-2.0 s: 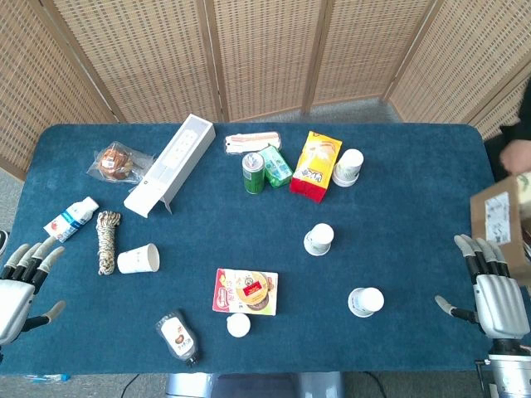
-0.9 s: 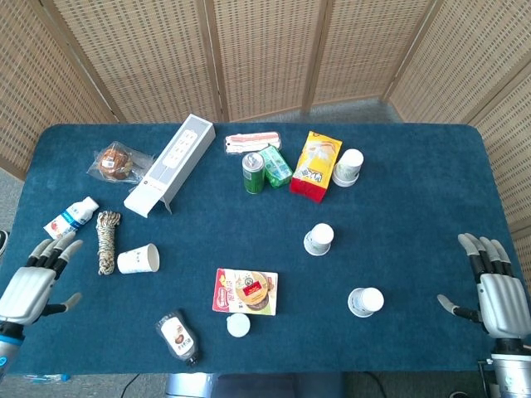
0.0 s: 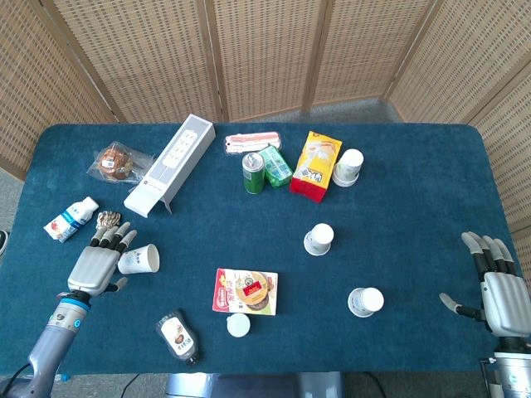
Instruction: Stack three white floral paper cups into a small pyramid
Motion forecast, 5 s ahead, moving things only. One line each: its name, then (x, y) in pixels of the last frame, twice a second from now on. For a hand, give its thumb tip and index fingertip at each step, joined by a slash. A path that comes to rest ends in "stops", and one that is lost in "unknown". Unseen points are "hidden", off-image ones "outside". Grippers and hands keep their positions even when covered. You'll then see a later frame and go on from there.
white floral paper cup: (139, 260) (139, 260) (141, 256) (132, 248) (125, 240) (139, 239) (138, 240) (144, 241) (161, 245) stops
left robot hand: (126, 279)/(136, 231) (128, 274)/(138, 228) (133, 271)/(141, 237) (125, 263)/(136, 230) (121, 255)/(128, 223) (129, 255)/(119, 222) (128, 256)/(125, 220) (133, 255)/(134, 219) (142, 248)/(146, 215) (149, 251)/(163, 215) (155, 255)/(176, 220)

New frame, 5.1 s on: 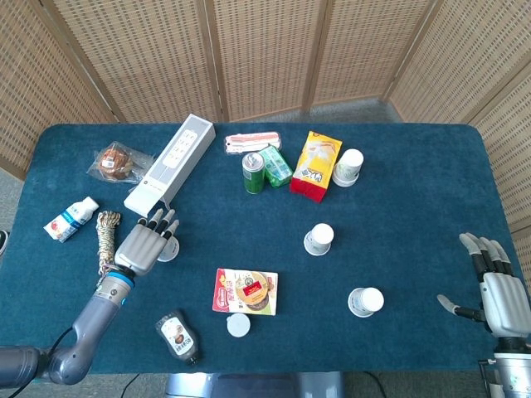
white floral paper cup: (164, 246) (164, 246) (176, 245) (204, 242) (227, 241) (240, 241) (246, 243) stops
left robot hand: (157, 255)/(178, 221) (159, 258)/(174, 231) (169, 257)/(183, 229) (194, 255)/(208, 224) (218, 254)/(232, 222) (231, 254)/(245, 222) (234, 253)/(252, 215) (220, 244)/(236, 198) (175, 239)/(192, 191) (122, 253)/(137, 203) (83, 288)/(92, 233)
right robot hand: (438, 296)/(460, 235) (439, 295)/(462, 235) (438, 296)/(461, 235) (438, 296)/(460, 235) (439, 295)/(462, 234) (442, 294)/(465, 233) (440, 295)/(464, 234) (438, 297)/(460, 236) (433, 299)/(455, 237) (431, 300)/(451, 238) (427, 300)/(444, 239)

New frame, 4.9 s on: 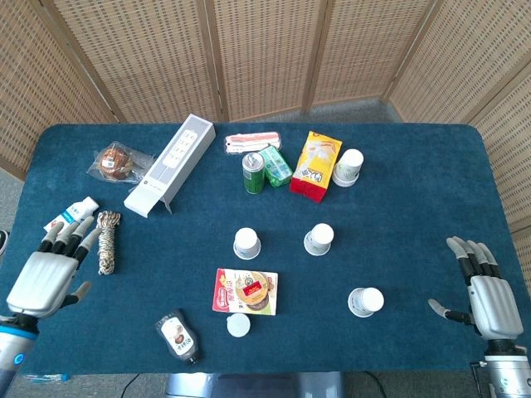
white floral paper cup: (319, 240) (319, 240) (319, 240) (319, 240) (319, 240) (319, 240) (315, 241) (305, 245) (288, 249) (285, 247) (276, 250)
left robot hand: (89, 284)/(100, 230) (59, 304)/(61, 247) (50, 299)/(51, 240) (55, 299)/(57, 240) (59, 299)/(61, 240) (58, 298)/(61, 240) (58, 298)/(62, 241) stops
right robot hand: (429, 300)/(447, 239) (417, 300)/(432, 240) (389, 293)/(395, 231) (349, 284)/(346, 224) (326, 270)/(321, 214) (320, 257)/(316, 209) (317, 254)/(313, 217) (310, 258)/(305, 224) (293, 261)/(288, 228) (289, 259)/(285, 227) (280, 262)/(275, 230)

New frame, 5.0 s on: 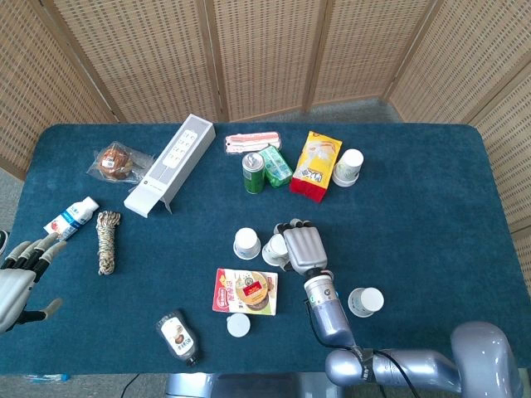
left robot hand: (61, 300)/(66, 242) (59, 300)/(65, 242) (61, 301)/(66, 243) (62, 301)/(67, 243) (63, 301)/(68, 244) (64, 302)/(70, 245) (65, 302)/(72, 245) (66, 303)/(73, 245) stops
right robot hand: (280, 262)/(275, 230) (280, 263)/(272, 219) (279, 263)/(273, 210) (277, 262)/(272, 207) (295, 262)/(288, 205) (321, 272)/(309, 216) (340, 298)/(320, 242) (353, 314)/(329, 260) (363, 322)/(337, 269) (370, 315)/(347, 269) (370, 314)/(350, 285)

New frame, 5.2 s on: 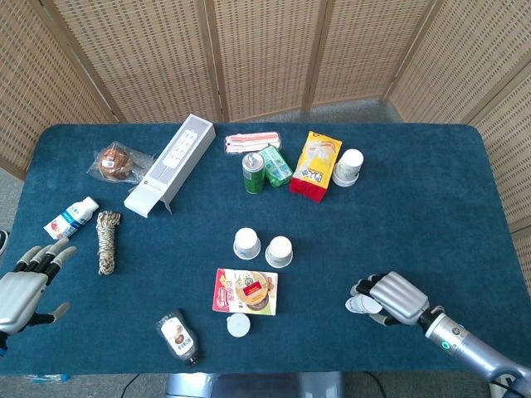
white floral paper cup: (365, 303) (348, 284) (316, 255) (281, 249) (263, 236) (263, 228) (264, 232) (265, 236) stops
left robot hand: (69, 304)/(76, 248) (68, 304)/(76, 248) (68, 304)/(75, 248) (65, 302)/(71, 246) (62, 301)/(68, 244) stops
right robot hand: (370, 314)/(352, 292) (354, 296)/(336, 272) (320, 267)/(304, 241) (284, 261)/(268, 234) (265, 249)/(251, 221) (263, 240)/(251, 213) (265, 245)/(252, 217) (266, 250)/(252, 221) (267, 251)/(249, 217) (266, 252)/(245, 213) (269, 241)/(249, 198)

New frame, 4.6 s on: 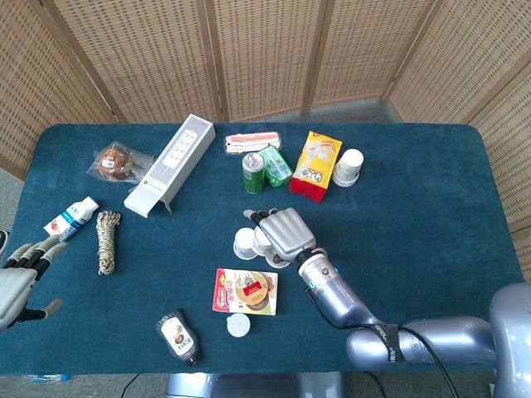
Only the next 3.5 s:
left robot hand: (61, 300)/(66, 244) (60, 300)/(65, 243) (61, 302)/(66, 245) (60, 303)/(66, 247) (55, 300)/(57, 243) (52, 296)/(51, 241) (48, 295)/(43, 240) (41, 295)/(34, 240)
right robot hand: (265, 252)/(245, 213) (270, 238)/(251, 194) (315, 205)/(306, 153) (388, 206)/(396, 152) (411, 246)/(420, 190) (427, 275)/(440, 218) (431, 285)/(444, 227) (429, 289)/(438, 231)

